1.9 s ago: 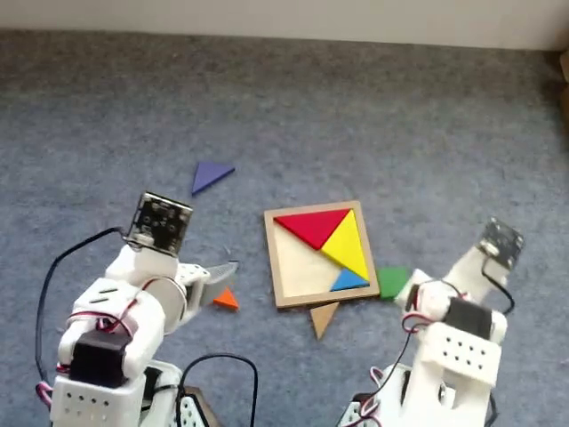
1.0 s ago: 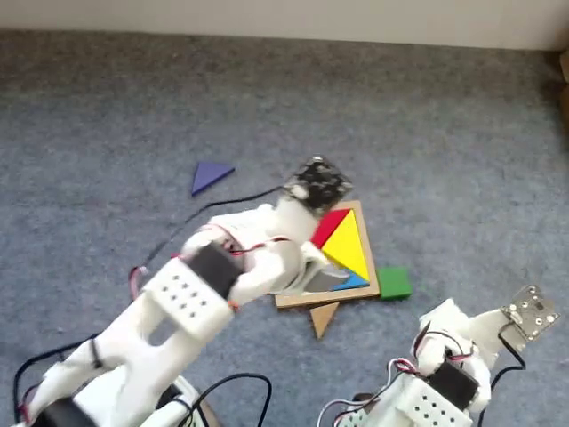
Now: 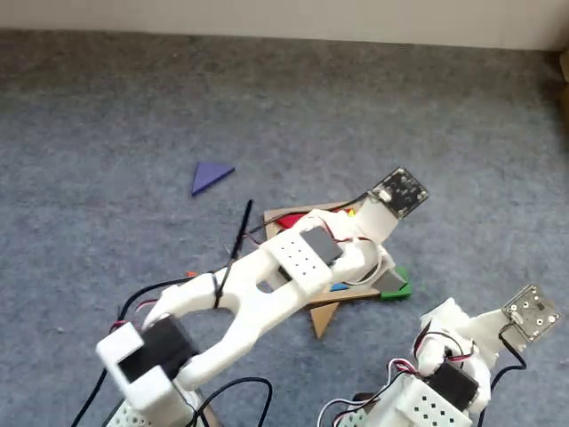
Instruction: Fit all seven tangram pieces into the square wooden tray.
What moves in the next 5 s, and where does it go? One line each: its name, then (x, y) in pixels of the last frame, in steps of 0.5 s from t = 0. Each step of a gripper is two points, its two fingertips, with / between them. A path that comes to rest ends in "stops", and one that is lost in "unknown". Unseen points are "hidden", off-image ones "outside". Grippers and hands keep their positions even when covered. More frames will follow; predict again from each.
small blue triangle: (348, 281) hidden (335, 282) stops
orange parallelogram: (212, 290) (212, 290) (212, 290) (212, 290) (212, 290) (212, 290) (212, 290) (213, 288) (216, 284) (215, 277) (219, 287)
left gripper: (366, 263)/(407, 285) (365, 280)/(406, 312) (343, 266)/(371, 294) (274, 253)/(308, 277) (205, 241)/(246, 260) (185, 248)/(220, 274) (198, 268)/(218, 308) (203, 275)/(218, 320) (204, 274)/(220, 317) (208, 268)/(221, 311) (214, 266)/(222, 288)

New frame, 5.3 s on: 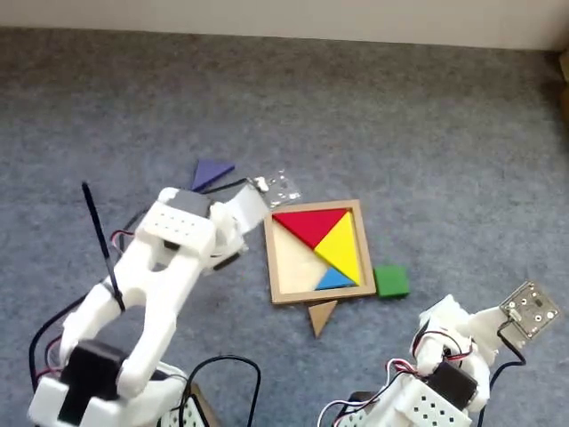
orange parallelogram: hidden (265, 247) (279, 242) (284, 250) (285, 254) (286, 259) (286, 258) (281, 255) (286, 254) (291, 248) (288, 244)
left gripper: (214, 249)/(223, 269) (256, 246)/(276, 254) (268, 242)/(289, 247) (272, 248)/(293, 253) (262, 242)/(285, 246) (252, 235)/(276, 238) (271, 254)/(289, 261) (269, 242)/(287, 247) (266, 247)/(282, 252) (268, 242)/(284, 247) (262, 229)/(280, 233)

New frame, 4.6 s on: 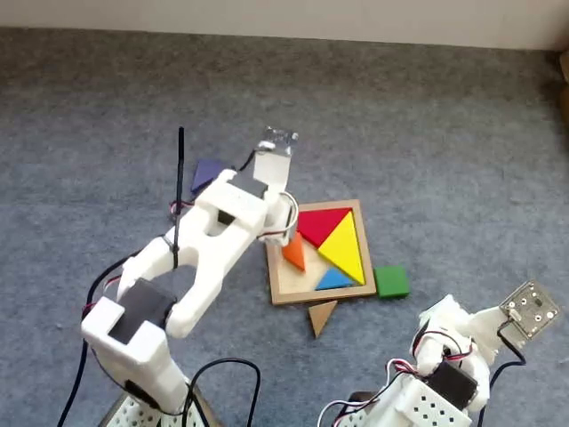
large red triangle: (315, 223) (315, 223) (315, 223) (315, 223) (312, 223) (304, 224) (299, 227) stops
orange parallelogram: (292, 246) (287, 243) (287, 243) (287, 243) (285, 244) (280, 247) (278, 252) stops
green square: (392, 282) (392, 282) hidden hidden (392, 282) (393, 282) (395, 282) (397, 280) (399, 279) (404, 279) (399, 271)
left gripper: (269, 240)/(284, 246) (260, 226)/(278, 230) (241, 226)/(270, 224) (221, 226)/(262, 218) (221, 224)/(263, 214) (221, 224)/(263, 213) (221, 224)/(263, 213) (221, 224)/(263, 213) (221, 224)/(263, 213) (221, 224)/(263, 213) (209, 219)/(250, 208)
right gripper: (432, 322)/(438, 331) (432, 322)/(438, 331) (407, 300)/(419, 309) (382, 278)/(400, 286) (368, 270)/(403, 279) (364, 273)/(407, 279) (367, 271)/(410, 279) (372, 271)/(413, 279) (378, 272)/(416, 280) (385, 275)/(420, 281) (382, 267)/(415, 271)

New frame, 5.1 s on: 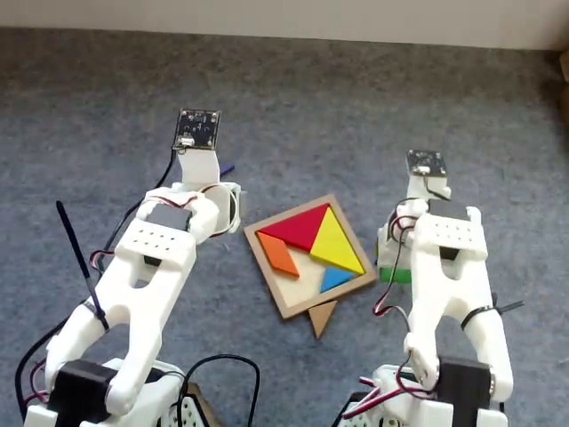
green square: (397, 269) hidden (314, 262) (313, 272) (315, 276) (314, 279) (313, 281) (312, 279) (313, 277) (317, 274) (320, 270)
left gripper: (204, 218)/(245, 206) (143, 225)/(186, 209) (120, 247)/(162, 232) (118, 250)/(160, 235) stops
right gripper: (380, 264)/(413, 268) (340, 263)/(372, 262) (298, 259)/(330, 261) (295, 268)/(329, 272) (297, 271)/(331, 275) (300, 272)/(333, 275) (301, 273)/(332, 276) (298, 273)/(327, 278) (301, 274)/(328, 278) (312, 274)/(338, 278) (323, 274)/(348, 278)

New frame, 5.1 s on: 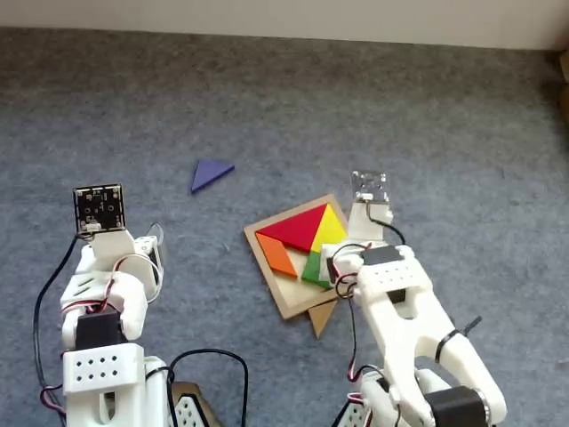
square wooden tray: (310, 256) (310, 256) (310, 256) (310, 254) (308, 249) (304, 244) (304, 244) (304, 244) (304, 244) (302, 248) (300, 252)
large red triangle: (299, 228) (299, 228) (299, 228) (298, 226) (297, 221) (293, 217) (293, 217) (293, 217) (293, 217) (291, 221) (289, 224)
large yellow triangle: (334, 244) (334, 244) (334, 244) (334, 242) (332, 238) (329, 233) (329, 233) hidden hidden hidden (325, 241)
orange parallelogram: (276, 255) (276, 255) (276, 255) (276, 252) (274, 246) (271, 241) (271, 241) (271, 241) (271, 241) (270, 246) (270, 251)
green square: (321, 270) (321, 270) (321, 270) (320, 267) (317, 262) (313, 257) (313, 257) hidden (312, 259) (311, 263) (310, 268)
small brown triangle: (323, 317) (323, 317) (323, 317) hidden hidden (319, 254) (292, 234) (293, 238) (292, 246) (290, 256) (288, 265)
right gripper: (325, 274)/(350, 278) (321, 287)/(351, 290) (309, 304)/(344, 305) (296, 317)/(330, 315) (302, 301)/(330, 298) (309, 265)/(329, 261) (290, 255)/(308, 246) (286, 245)/(304, 239) (284, 247)/(302, 244) stops

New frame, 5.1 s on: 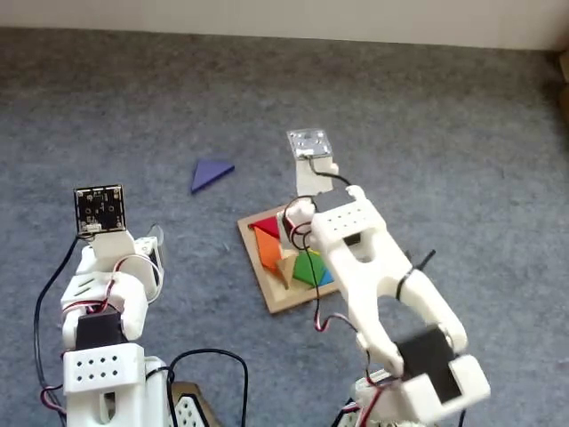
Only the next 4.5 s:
small brown triangle: (287, 267) (287, 265) hidden hidden hidden hidden hidden (290, 251) stops
right gripper: (284, 249)/(305, 246) (272, 262)/(294, 257) (261, 282)/(283, 275) (264, 277)/(285, 271) (270, 273)/(290, 267) (274, 265)/(293, 258) (277, 254)/(295, 247) (273, 244)/(292, 237) (275, 250)/(294, 242) (292, 251)/(312, 244)

